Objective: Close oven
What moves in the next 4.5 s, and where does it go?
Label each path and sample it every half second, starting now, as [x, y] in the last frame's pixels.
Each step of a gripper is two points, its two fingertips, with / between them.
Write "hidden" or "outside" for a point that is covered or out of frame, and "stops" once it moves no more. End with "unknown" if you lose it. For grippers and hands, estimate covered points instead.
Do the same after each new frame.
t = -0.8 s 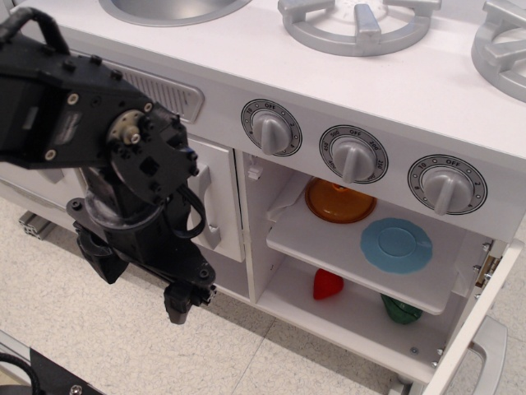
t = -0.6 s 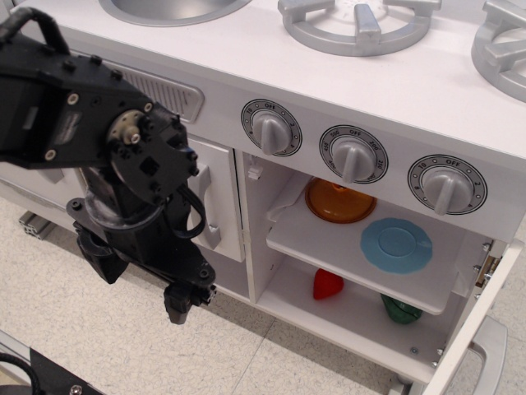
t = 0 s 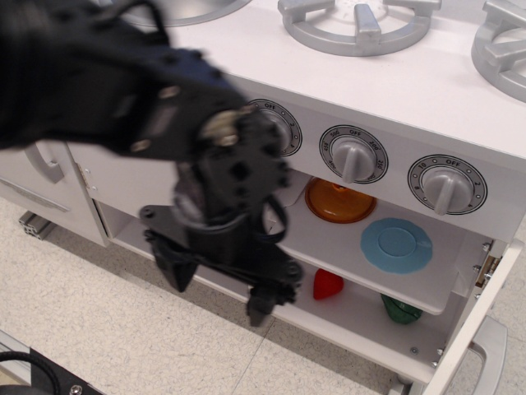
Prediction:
white oven door with window and gray handle: [462, 366] [462, 366] [460, 367] [459, 368] [435, 373] [375, 375] [348, 343] [348, 341] [347, 330] [347, 314]
black robot gripper: [181, 291]/[256, 325] [260, 318]/[344, 356] outside outside outside [270, 337]/[348, 376] [257, 342]/[335, 382] [262, 358]/[335, 391] [262, 331]/[333, 355] [270, 305]/[340, 321]

